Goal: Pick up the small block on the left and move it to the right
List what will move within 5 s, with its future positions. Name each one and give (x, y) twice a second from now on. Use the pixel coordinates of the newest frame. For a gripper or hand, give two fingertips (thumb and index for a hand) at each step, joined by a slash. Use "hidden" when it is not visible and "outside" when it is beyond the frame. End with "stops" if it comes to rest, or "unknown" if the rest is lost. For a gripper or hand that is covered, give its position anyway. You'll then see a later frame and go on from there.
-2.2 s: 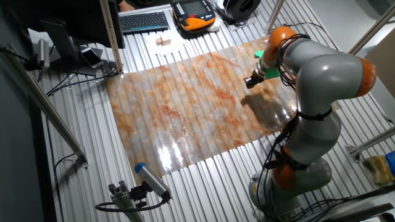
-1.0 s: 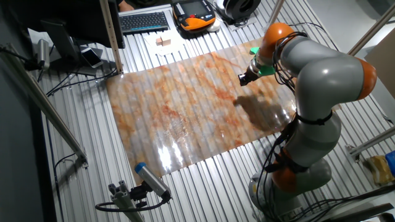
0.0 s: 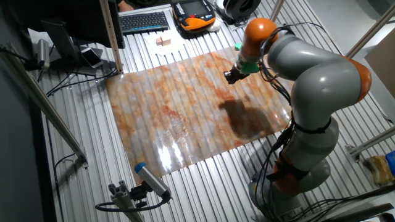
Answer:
small wooden block: hidden hidden (210, 93) (208, 93) (205, 94) (202, 96) (201, 98) (199, 100) stops
gripper: (227, 82)/(230, 82) (218, 86)/(222, 86) (211, 89)/(214, 89) (207, 91)/(210, 91) (204, 92)/(207, 93) (202, 93)/(206, 93) (200, 95)/(204, 95) (198, 98)/(201, 98) stops

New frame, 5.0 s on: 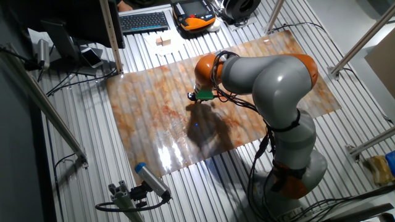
gripper: (196, 100)/(200, 100) (195, 100)/(200, 101) (196, 99)/(201, 100) (199, 98)/(200, 98) (206, 92)/(206, 92) (215, 83)/(215, 83) (224, 80)/(224, 80) (229, 79)/(229, 79) (233, 80)/(233, 80) stops

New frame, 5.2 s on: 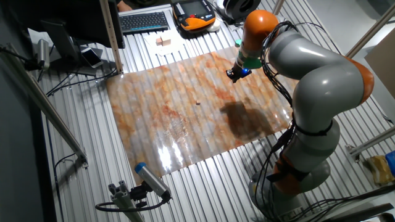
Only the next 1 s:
human hand: (133, 9)/(129, 10) (134, 5)/(131, 7) (144, 4)/(142, 10)

